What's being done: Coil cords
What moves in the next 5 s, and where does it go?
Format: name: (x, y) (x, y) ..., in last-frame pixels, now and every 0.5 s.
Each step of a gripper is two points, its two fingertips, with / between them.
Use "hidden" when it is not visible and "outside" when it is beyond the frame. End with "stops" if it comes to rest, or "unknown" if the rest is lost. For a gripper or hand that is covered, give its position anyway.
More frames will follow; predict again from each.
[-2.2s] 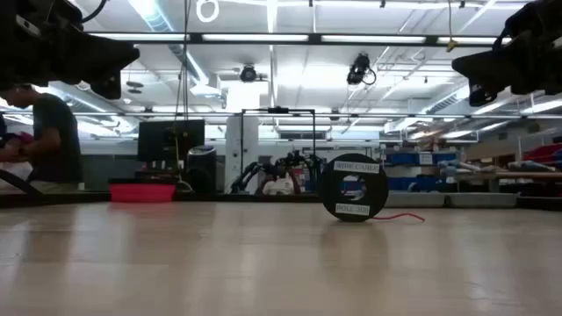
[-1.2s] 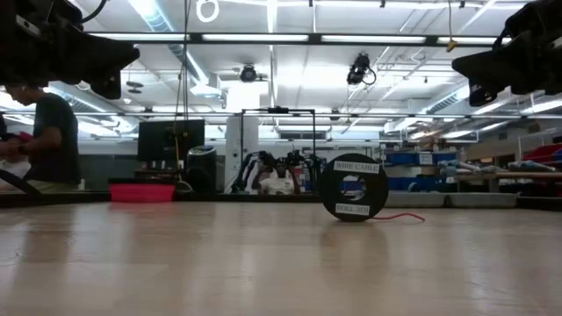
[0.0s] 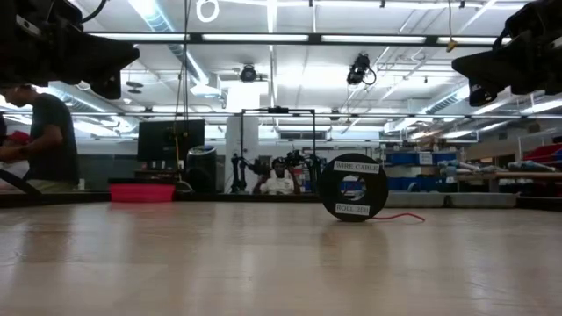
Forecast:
red wire: (400, 216) (400, 216) (400, 216) (400, 216) (400, 216) (400, 216) (400, 216) (400, 216) (399, 216) (393, 215) (385, 214)
robot's left gripper: (138, 54)/(132, 49) (138, 47)/(132, 42) (135, 24)/(129, 17) (145, 38)/(141, 32) (180, 12)/(178, 5) (253, 39)/(254, 33) (291, 82)/(293, 77) (284, 83)/(283, 75) (296, 111)/(296, 104) (317, 168)/(319, 163) (312, 177)/(316, 173)
robot's right gripper: (453, 67)/(452, 67) (451, 62)/(450, 63) (443, 46)/(443, 46) (421, 61)/(420, 62) (394, 69)/(393, 71) (410, 98)/(406, 104) (397, 129)/(390, 139) (383, 157)/(377, 164) (370, 159)/(366, 166) (370, 181)/(365, 185) (364, 182)/(363, 182)

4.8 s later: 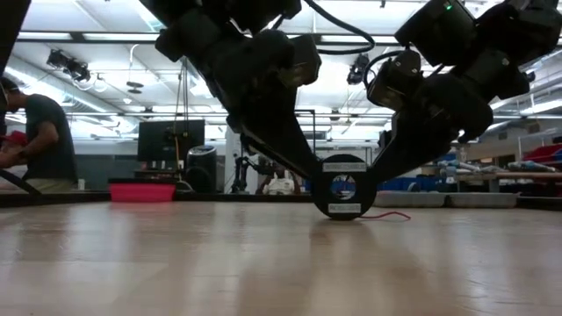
black cable spool: (343, 187) (340, 187) (336, 187) (334, 187) (336, 187) (343, 176) (359, 130) (376, 109) (377, 71) (378, 33) (400, 16)
red wire: (386, 214) (383, 215) (379, 215) (376, 215) (374, 214) (374, 213) hidden hidden hidden (325, 53) (339, 24)
robot's left gripper: (312, 177)/(315, 173) (312, 177)/(316, 174) (313, 177)/(317, 173) (318, 172)/(323, 168) (319, 170)/(324, 167) (315, 143)/(319, 139) (326, 121)/(330, 119) (310, 65)/(314, 57) (305, 81)/(307, 71) (306, 73)/(307, 68) (307, 58)/(303, 49)
robot's right gripper: (365, 182)/(363, 183) (364, 182)/(363, 182) (357, 170)/(354, 173) (353, 169)/(351, 171) (356, 179)/(356, 179) (363, 171)/(363, 171) (379, 121)/(379, 121) (390, 108)/(390, 108) (375, 63)/(375, 63) (394, 44)/(394, 44) (406, 30)/(406, 30)

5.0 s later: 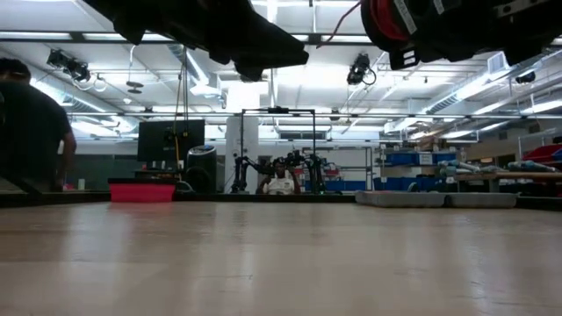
black cable spool: (400, 16) (377, 35) (367, 37) (357, 39) (353, 44) (350, 50) (345, 63) (335, 71) (324, 54) (328, 61) (341, 102)
red wire: (339, 24) (322, 47) (315, 48) (307, 49) (306, 49) (307, 49) (317, 42) (346, 25) (347, 51) (312, 90) (326, 73)
robot's left gripper: (307, 58)/(303, 49) (307, 66)/(304, 61) (304, 74)/(302, 70) (302, 80)/(301, 77) (302, 79)/(301, 76) (304, 74)/(304, 72) (307, 62)/(307, 62) (317, 22)/(317, 22) (327, 50)/(327, 50) (267, 111)/(267, 111) (265, 46)/(265, 46)
robot's right gripper: (406, 30)/(406, 30) (384, 54)/(384, 54) (370, 64)/(370, 64) (365, 55)/(365, 55) (365, 56)/(365, 56) (365, 58)/(365, 58) (360, 79)/(360, 79) (350, 77)/(350, 77) (340, 59)/(340, 59) (347, 59)/(347, 59) (364, 106)/(364, 106)

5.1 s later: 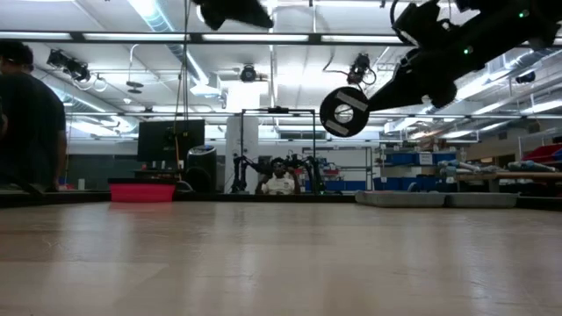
black cable spool: (344, 111) (327, 68) (341, 74) (366, 128) (349, 98) (335, 46) (349, 9) (372, 39) (393, 97) (376, 94) (359, 90)
red wire: (332, 67) (298, 59) (279, 103) (303, 85) (330, 40) (311, 74) (304, 110) (310, 113) (307, 118) (313, 99) (319, 80)
robot's left gripper: (273, 22)/(273, 22) (272, 42)/(272, 42) (209, 105)/(209, 105) (225, 52)/(225, 52) outside (248, 96)/(248, 96) (211, 140)/(211, 140) (152, 141)/(152, 141) (191, 74)/(191, 74) outside outside
robot's right gripper: (363, 108)/(363, 108) (344, 66)/(344, 66) (362, 79)/(362, 79) (390, 131)/(390, 131) (365, 100)/(365, 100) (345, 43)/(345, 43) outside (395, 17)/(395, 17) (411, 95)/(411, 95) (403, 147)/(403, 147) (380, 132)/(380, 132)

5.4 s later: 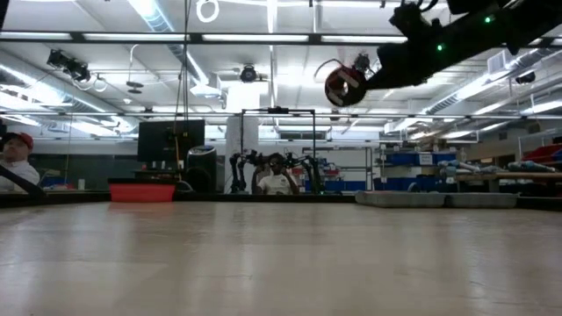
black cable spool: (345, 87) (356, 61) (363, 45) hidden hidden hidden (390, 1) (392, 2) (386, 6) (377, 18) (371, 24)
red wire: (324, 64) (363, 60) (421, 60) (508, 66) (501, 67) (437, 111) (351, 97) (388, 122) (393, 153) (385, 150) (365, 145)
robot's left gripper: outside (291, 57)/(291, 57) outside (507, 43)/(507, 43) (526, 52)/(526, 52) (426, 133)/(426, 133) (308, 106)/(309, 105) (281, 100)/(288, 90) (329, 38)/(343, 23) (341, 21)/(355, 5) (341, 16)/(354, 3)
robot's right gripper: (363, 84)/(363, 84) (373, 56)/(373, 56) (382, 47)/(382, 47) (391, 54)/(391, 54) (397, 38)/(397, 38) outside outside outside (406, 7)/(406, 7) (395, 25)/(395, 25) (387, 32)/(387, 32)

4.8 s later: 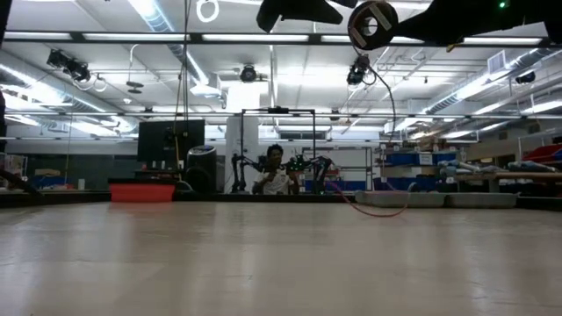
red wire: (379, 147) (352, 140) (358, 140) (360, 140) (361, 140) (360, 140) stops
robot's left gripper: (341, 19)/(355, 4) (339, 21)/(352, 10) (339, 21)/(352, 11) (320, 44)/(326, 45) (329, 35)/(341, 29) (322, 33)/(332, 24) (335, 36)/(345, 26) (335, 36)/(346, 27) (333, 39)/(344, 30) (334, 56)/(346, 49) (343, 47)/(356, 37)

